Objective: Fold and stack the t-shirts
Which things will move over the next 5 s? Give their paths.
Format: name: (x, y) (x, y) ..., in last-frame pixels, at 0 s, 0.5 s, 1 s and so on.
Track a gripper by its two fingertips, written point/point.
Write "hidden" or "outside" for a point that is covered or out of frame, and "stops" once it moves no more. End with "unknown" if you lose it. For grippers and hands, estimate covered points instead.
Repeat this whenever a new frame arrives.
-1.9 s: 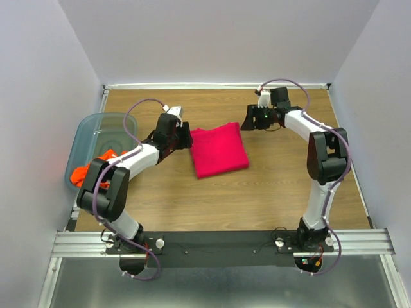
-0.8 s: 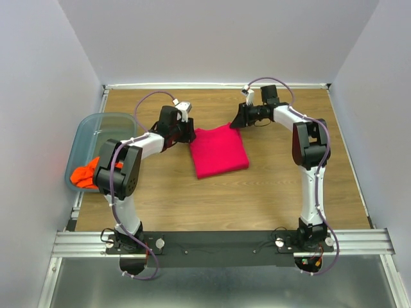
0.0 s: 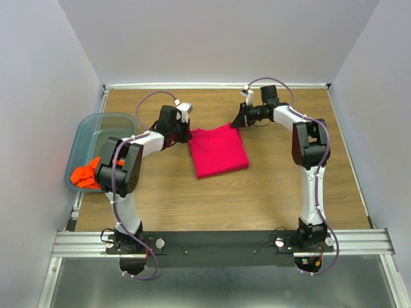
folded magenta t-shirt: (219, 150) (219, 150) (220, 149) (221, 148) (223, 148) (223, 147) (224, 146) stops
robot's left gripper: (191, 136)/(191, 136) (191, 132)/(191, 132) (193, 132)/(193, 132) (195, 132)/(195, 132) (196, 130)/(197, 131) (187, 117)/(199, 119) (203, 128)/(211, 128) (201, 128)/(210, 127) (212, 144)/(220, 146) (207, 160)/(214, 160) (204, 154)/(212, 153)
robot's right gripper: (230, 127)/(230, 127) (232, 121)/(232, 121) (236, 127)/(236, 127) (238, 125)/(238, 125) (240, 126)/(240, 126) (240, 120)/(249, 119) (225, 120)/(230, 122) (236, 123)/(240, 127) (231, 137)/(231, 137) (242, 162)/(242, 162) (246, 142)/(247, 143)

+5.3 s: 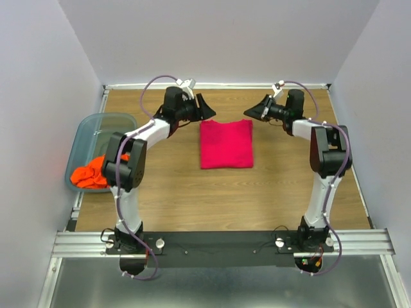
folded magenta t-shirt: (225, 144) (225, 144) (225, 144) (225, 144) (235, 140) (265, 128) (300, 114) (316, 107) stops
robot's left gripper: (207, 114)/(215, 113) (204, 127)/(211, 125) (165, 102)/(180, 102) (145, 138)/(161, 136) (145, 134)/(161, 133) (146, 134)/(162, 133) (145, 138)/(161, 136) (147, 141)/(163, 139) (148, 140)/(164, 137) (126, 129)/(143, 125) (77, 157)/(99, 146)
robot's right gripper: (244, 113)/(245, 114) (242, 123)/(245, 126) (247, 122)/(258, 128) (244, 142)/(255, 146) (246, 144)/(247, 144) (298, 118)/(298, 118) (327, 108)/(327, 108) (330, 107)/(335, 108) (326, 97)/(340, 104) (335, 100)/(354, 114) (349, 133)/(375, 147)

